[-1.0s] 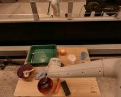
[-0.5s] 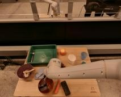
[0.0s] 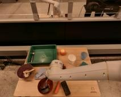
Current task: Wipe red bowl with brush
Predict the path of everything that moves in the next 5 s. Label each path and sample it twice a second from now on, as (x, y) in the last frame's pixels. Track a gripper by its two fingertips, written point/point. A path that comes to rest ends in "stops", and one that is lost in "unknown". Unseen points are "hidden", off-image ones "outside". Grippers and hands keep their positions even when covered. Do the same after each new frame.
black and grey dish brush: (45, 86) (47, 85) (45, 84) (44, 85) (45, 85) (46, 85) (48, 84) stops
robot's right gripper: (48, 75)/(48, 74) (50, 73)/(50, 73) (48, 72)/(47, 71) (46, 73)/(46, 72) (47, 75)/(47, 74) (50, 72)/(49, 71) stops

